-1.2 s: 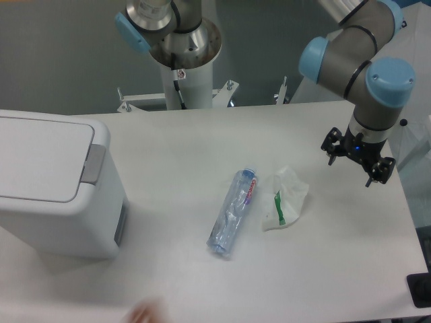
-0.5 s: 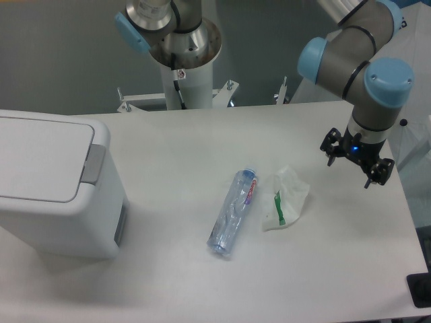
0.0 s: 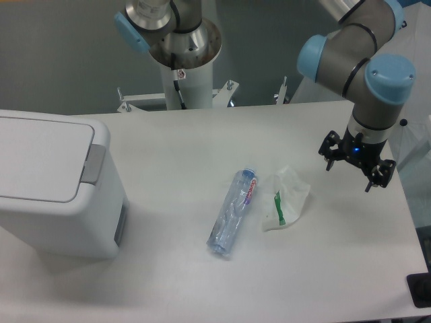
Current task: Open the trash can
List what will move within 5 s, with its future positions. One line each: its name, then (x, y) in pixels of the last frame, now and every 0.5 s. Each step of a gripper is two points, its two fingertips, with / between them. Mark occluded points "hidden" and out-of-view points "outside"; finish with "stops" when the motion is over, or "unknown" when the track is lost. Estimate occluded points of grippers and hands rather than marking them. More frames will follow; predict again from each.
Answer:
gripper: (369, 188)/(332, 169) (352, 188)/(310, 170) (317, 163)/(275, 144) (265, 163)/(220, 144) (224, 173)/(176, 157) (182, 181)/(129, 162) (151, 180)/(99, 161) (140, 176)/(91, 157) (141, 180)/(94, 162) (142, 182)/(95, 163) (143, 185)/(96, 166)

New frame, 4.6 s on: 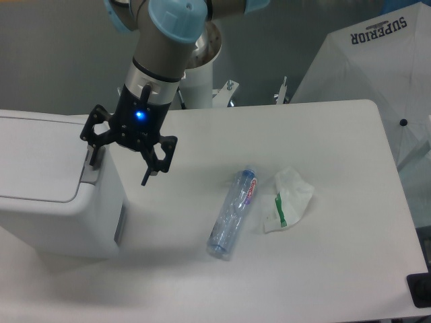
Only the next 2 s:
gripper: (142, 183)/(95, 164) (143, 185)/(96, 166) (147, 181)/(96, 162) (209, 191)/(157, 179) (320, 198)/(279, 190)

